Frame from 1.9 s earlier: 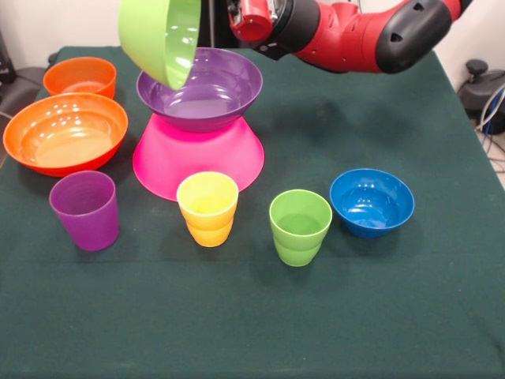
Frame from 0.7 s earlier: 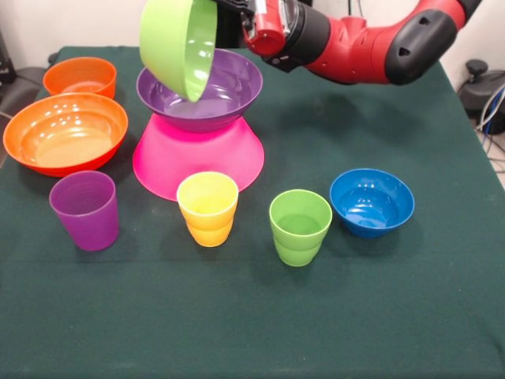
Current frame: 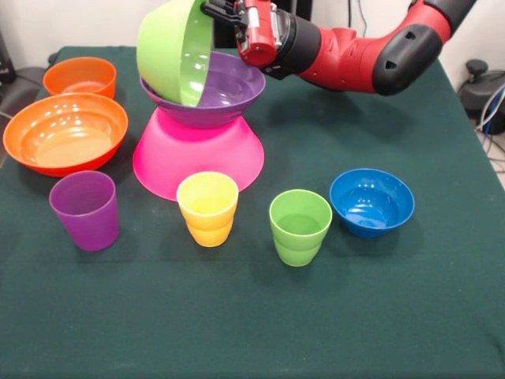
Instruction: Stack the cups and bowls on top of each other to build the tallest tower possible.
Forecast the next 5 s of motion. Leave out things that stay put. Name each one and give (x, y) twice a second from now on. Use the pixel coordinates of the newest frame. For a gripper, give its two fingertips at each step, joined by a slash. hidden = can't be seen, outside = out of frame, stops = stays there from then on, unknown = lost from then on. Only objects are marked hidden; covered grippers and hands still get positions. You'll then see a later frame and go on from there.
light green bowl: (175, 51) (175, 51) (175, 51) (181, 55) (189, 56) (185, 63) stops
purple bowl: (202, 88) (204, 88) (204, 88) (206, 87) (197, 81) (191, 80) stops
gripper: (204, 1)/(204, 1) (202, 0)/(202, 0) (202, 0)/(202, 0) (203, 3)/outside outside outside outside (224, 1)/outside outside (213, 9)/outside (223, 62)/(204, 42)

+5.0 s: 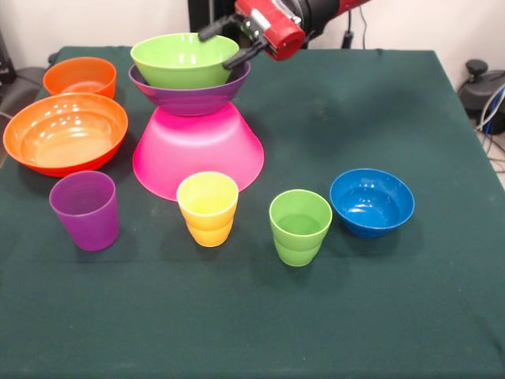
gripper: (220, 49)/(202, 26) (229, 91)/(209, 76) (223, 71)/(203, 59) (219, 47)/(200, 36) (228, 45)/(207, 37) (235, 51)/(213, 46) (225, 54)/(205, 49) (216, 39)/(197, 35) (216, 37)/(196, 34) (222, 59)/(203, 57) (224, 64)/(205, 62)

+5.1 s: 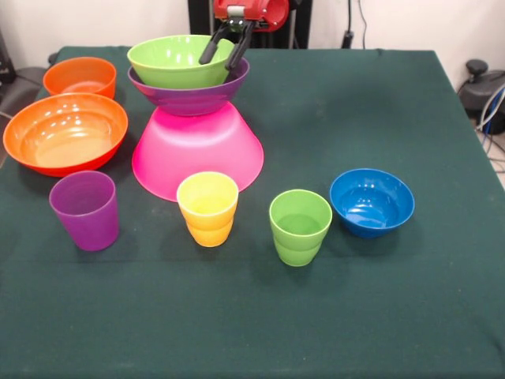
light green bowl: (181, 64) (181, 64) (181, 64) (183, 64) (188, 65) (188, 65) (191, 65) (190, 68) (188, 71) (187, 77) (187, 77)
gripper: (224, 64)/(205, 62) (227, 62)/(207, 60) (225, 63)/(206, 61) (222, 63)/(209, 61) (214, 61)/(214, 61) (209, 62)/(209, 62) (193, 68)/(193, 68) (191, 89)/(191, 89) (197, 96)/(197, 96) (194, 94)/(194, 94) (195, 92)/(195, 92)

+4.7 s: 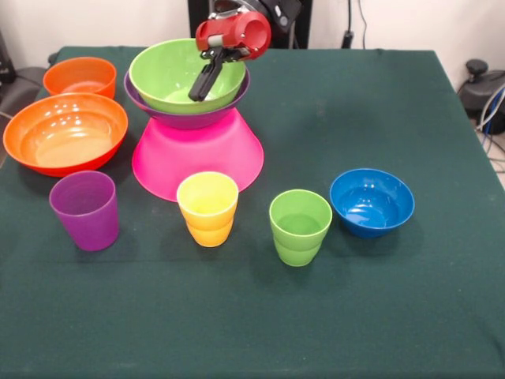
gripper: (194, 94)/(194, 94) (196, 93)/(196, 93) (203, 102)/(203, 102) (205, 98)/(205, 98) (209, 86)/(209, 86) (215, 79)/(215, 79) (225, 79)/(225, 79) (219, 78)/(219, 78) (214, 76)/(214, 76) (212, 86)/(212, 86) (205, 94)/(205, 94)

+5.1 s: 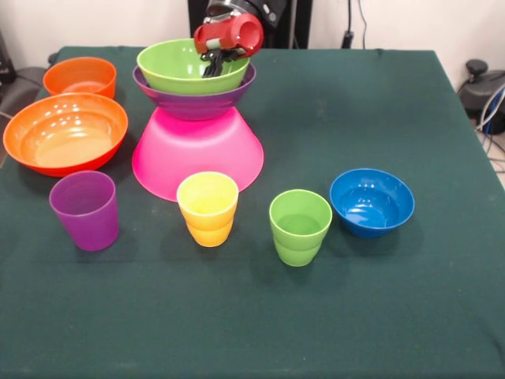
gripper: (200, 96)/(200, 96) (198, 95)/(198, 95) (202, 89)/(202, 89) (212, 85)/(212, 85) (220, 81)/(220, 81) (206, 24)/(206, 24) outside (215, 31)/(215, 31) (227, 56)/(227, 56) (227, 67)/(227, 67) (221, 77)/(221, 77)

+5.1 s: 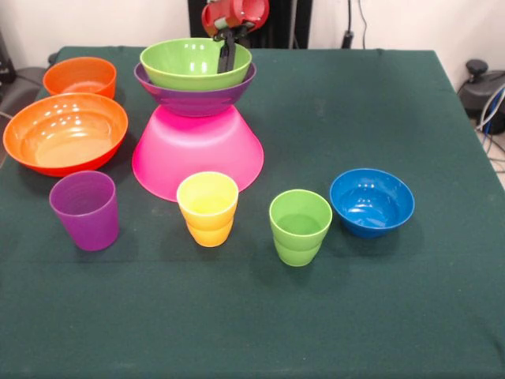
light green bowl: (196, 66) (196, 66) (195, 67) (193, 70) (194, 67) (191, 68) (186, 64) (185, 57) stops
purple bowl: (195, 81) (195, 81) (195, 82) (194, 83) (195, 82) (195, 81) (192, 79) (184, 74) stops
gripper: (221, 80)/(221, 80) (223, 84)/(223, 84) (201, 79)/(201, 79) (175, 90)/(175, 90) (174, 122)/(174, 122) (188, 132)/(188, 132) (189, 109)/(189, 109) (174, 77)/(174, 77) (183, 59)/(183, 59) (201, 47)/(201, 47) (211, 54)/(206, 56)

